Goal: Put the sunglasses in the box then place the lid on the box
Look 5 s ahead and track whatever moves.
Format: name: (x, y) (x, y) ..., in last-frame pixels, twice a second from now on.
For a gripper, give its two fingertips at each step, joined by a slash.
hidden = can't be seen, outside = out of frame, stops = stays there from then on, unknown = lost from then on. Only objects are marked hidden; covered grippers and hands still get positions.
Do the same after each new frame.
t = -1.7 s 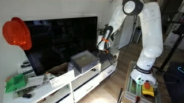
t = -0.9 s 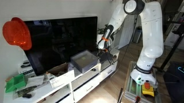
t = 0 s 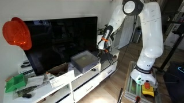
white-framed sunglasses: (99, 60) (98, 59) (98, 57) (96, 56) (93, 57) (91, 60) (91, 62) stops
gripper: (100, 58)/(99, 59) (100, 57)/(99, 58) (99, 54)/(99, 54) (96, 50)/(96, 50) (95, 54)/(94, 54) (93, 57)/(92, 56) (93, 58)/(91, 56) (97, 54)/(92, 52) (108, 51)/(103, 50) (112, 51)/(108, 51) (114, 52)/(109, 52)

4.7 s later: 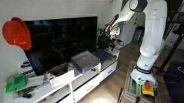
dark blue box lid: (102, 56) (102, 56) (102, 56) (102, 56) (101, 55) (100, 55) (100, 55) (102, 53) (103, 51) (102, 47) (101, 44)
gripper: (112, 51)/(108, 51) (116, 54)/(111, 54) (114, 58)/(109, 56) (110, 59)/(106, 57) (108, 59)/(105, 57) (107, 58)/(105, 57) (106, 58)/(105, 57) (108, 54)/(107, 54) (110, 50)/(110, 49) (109, 46)/(109, 46) (110, 42)/(109, 42)

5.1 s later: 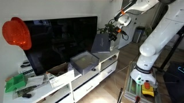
dark blue box lid: (101, 43) (97, 45) (93, 48) (92, 51) (92, 51) (90, 54) (87, 56) (86, 57) (85, 57) (84, 58) (84, 59)
gripper: (110, 42)/(109, 42) (107, 44)/(107, 43) (103, 48)/(103, 48) (103, 50)/(103, 50) (103, 50)/(103, 50) (101, 55)/(100, 54) (97, 57)/(97, 57) (95, 57)/(95, 57) (93, 58)/(93, 58) (92, 59)/(92, 59) (92, 60)/(92, 60)

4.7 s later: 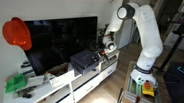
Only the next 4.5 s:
gripper: (92, 60)/(92, 60) (92, 61)/(92, 60) (92, 61)/(91, 59) (93, 61)/(90, 56) (94, 60)/(90, 55) (97, 59)/(92, 55) (102, 55)/(97, 53) (104, 49)/(99, 49) (103, 42)/(98, 44) (103, 43)/(98, 45)

